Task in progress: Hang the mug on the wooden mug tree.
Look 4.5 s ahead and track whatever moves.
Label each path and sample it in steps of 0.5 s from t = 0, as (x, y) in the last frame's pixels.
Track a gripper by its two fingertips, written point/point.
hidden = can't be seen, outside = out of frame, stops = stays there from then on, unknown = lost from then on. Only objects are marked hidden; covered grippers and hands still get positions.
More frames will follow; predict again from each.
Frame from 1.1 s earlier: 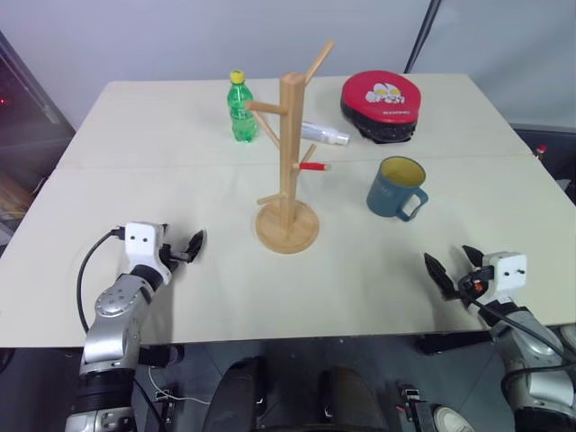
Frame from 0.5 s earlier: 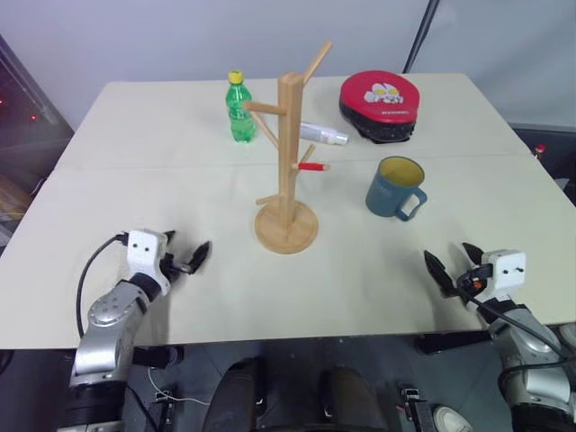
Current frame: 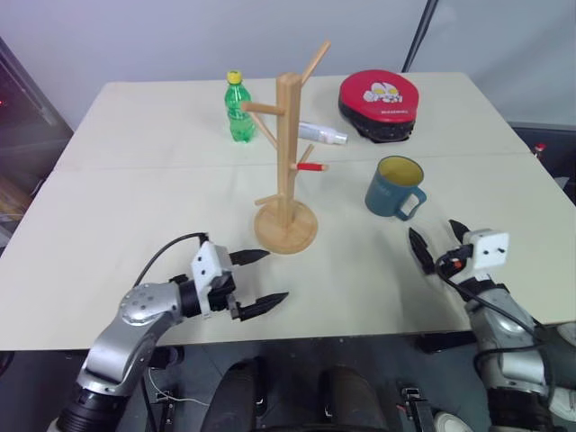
blue mug with yellow interior: (395, 187) (395, 187) (395, 187) (394, 185) (369, 193) (338, 203) (313, 209) (309, 199) (305, 201) (318, 197)
left gripper: (270, 253)/(289, 293) (283, 251)/(301, 294) (283, 246)/(302, 289) (283, 244)/(302, 287) (267, 234)/(288, 275) (248, 221)/(270, 260) (233, 209)/(256, 246) (234, 201)/(257, 240) (237, 193)/(261, 233) (226, 189)/(254, 221)
right gripper: (409, 227)/(449, 220) (395, 210)/(438, 206) (409, 210)/(455, 211) (407, 201)/(442, 203) (385, 195)/(406, 193) (358, 188)/(369, 182) (335, 179)/(338, 170) (328, 168)/(331, 160) (325, 174)/(331, 162) (364, 177)/(386, 148)

